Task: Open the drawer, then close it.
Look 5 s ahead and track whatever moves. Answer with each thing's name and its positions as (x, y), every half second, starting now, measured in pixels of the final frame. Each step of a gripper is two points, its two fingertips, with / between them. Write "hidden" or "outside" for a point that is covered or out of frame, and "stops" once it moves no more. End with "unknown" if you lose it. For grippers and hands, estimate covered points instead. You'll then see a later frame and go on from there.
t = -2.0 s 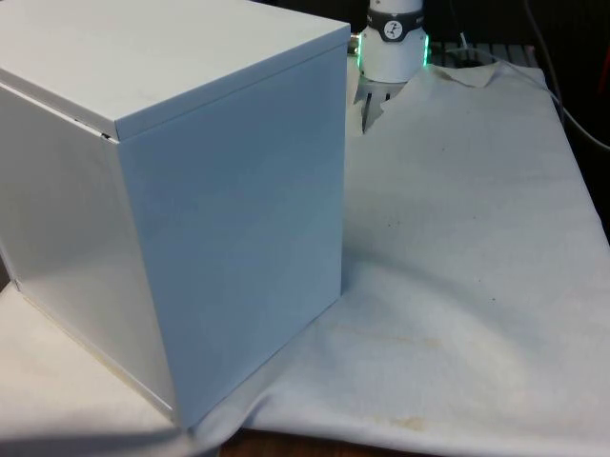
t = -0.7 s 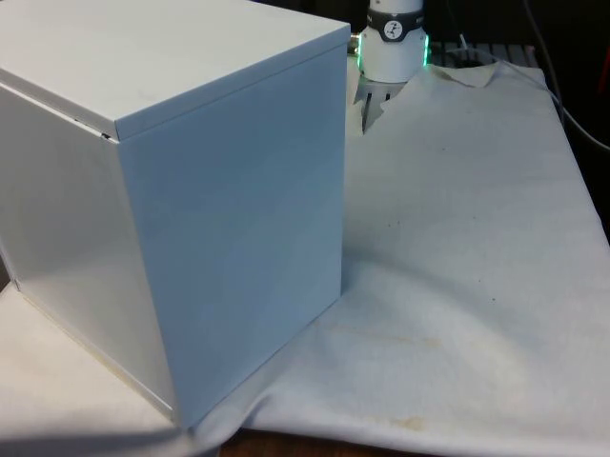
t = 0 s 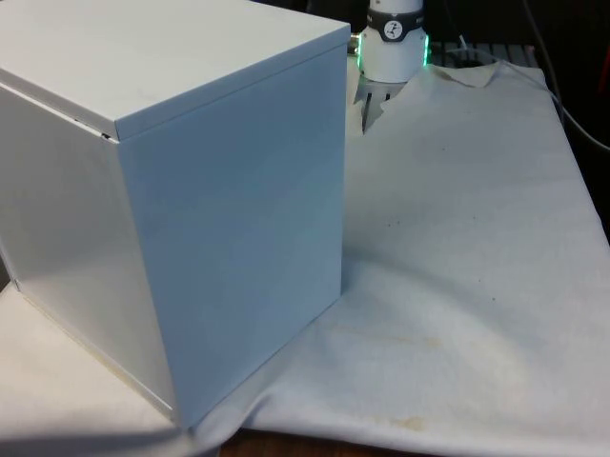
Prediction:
black robot gripper: (260, 21)/(295, 29) (261, 25)/(295, 33) (261, 29)/(294, 36) (265, 32)/(289, 38) (273, 34)/(281, 36) (274, 34)/(281, 36) (275, 34)/(282, 36) (279, 32)/(287, 34) (288, 29)/(296, 31) (298, 26)/(305, 28) (312, 21)/(319, 22)

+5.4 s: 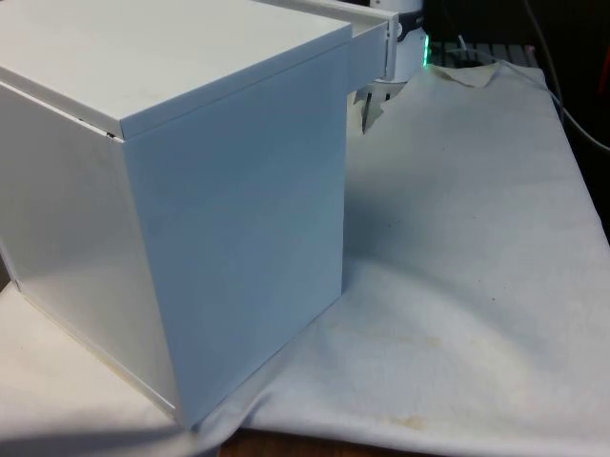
white drawer: (234, 49) (255, 42) (269, 37) (274, 35) (275, 35) (273, 49) (271, 63) stops
black robot gripper: (328, 15)/(335, 17) (345, 10)/(353, 11) (356, 5)/(364, 7) (360, 4)/(368, 6) (357, 3)/(371, 6) (346, 8)/(371, 11) (338, 14)/(369, 18) (344, 18)/(375, 22) (353, 27)/(383, 31) (359, 41)/(387, 46) (362, 51)/(389, 56)

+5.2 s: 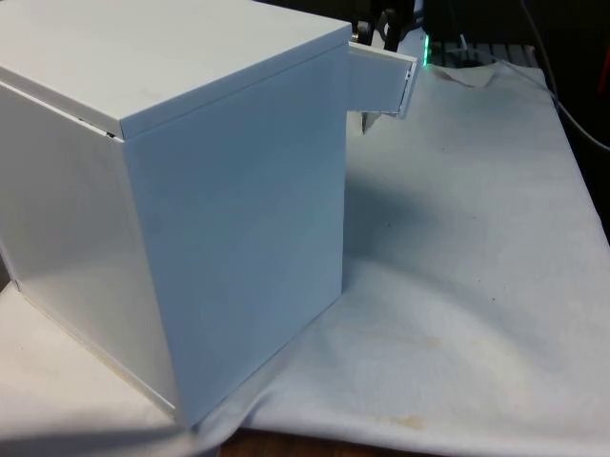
black robot gripper: (363, 53)/(389, 58) (364, 53)/(389, 58) (367, 50)/(383, 56) (368, 46)/(380, 51) (364, 45)/(374, 49) (359, 45)/(367, 48) (353, 44)/(360, 47) (347, 44)/(355, 47) (342, 44)/(350, 47) (338, 45)/(346, 48) (335, 44)/(343, 47)

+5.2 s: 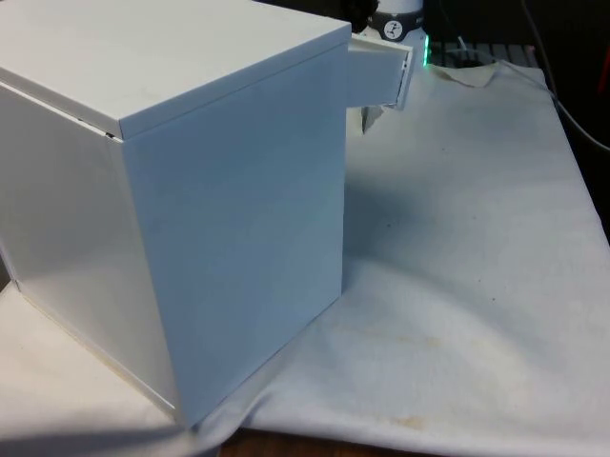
white drawer: (263, 60) (255, 57) (245, 55) (238, 52) (229, 52) (220, 56) (205, 61) (188, 67) (178, 70) hidden hidden
black robot gripper: (335, 44)/(342, 47) (331, 39)/(338, 42) (327, 30)/(335, 33) (324, 23)/(331, 26) (318, 21)/(326, 23) (310, 25)/(318, 28) (296, 30)/(303, 33) (281, 34)/(288, 37) (270, 37)/(278, 40) (269, 36)/(276, 38) (271, 30)/(279, 33)

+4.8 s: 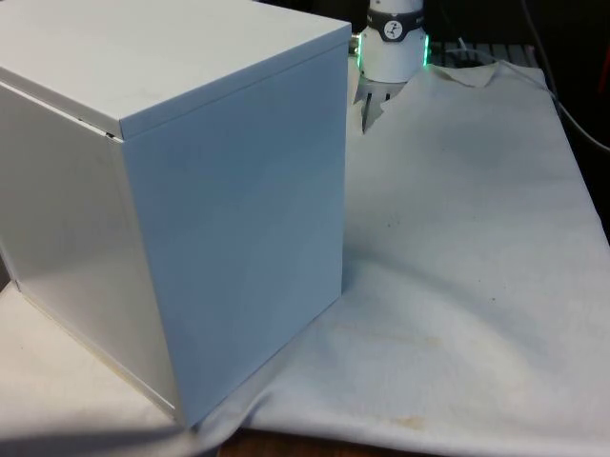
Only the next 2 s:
black robot gripper: (270, 33)/(277, 36) (273, 26)/(281, 29) (276, 18)/(284, 21) (282, 10)/(290, 13) (286, 8)/(294, 10)

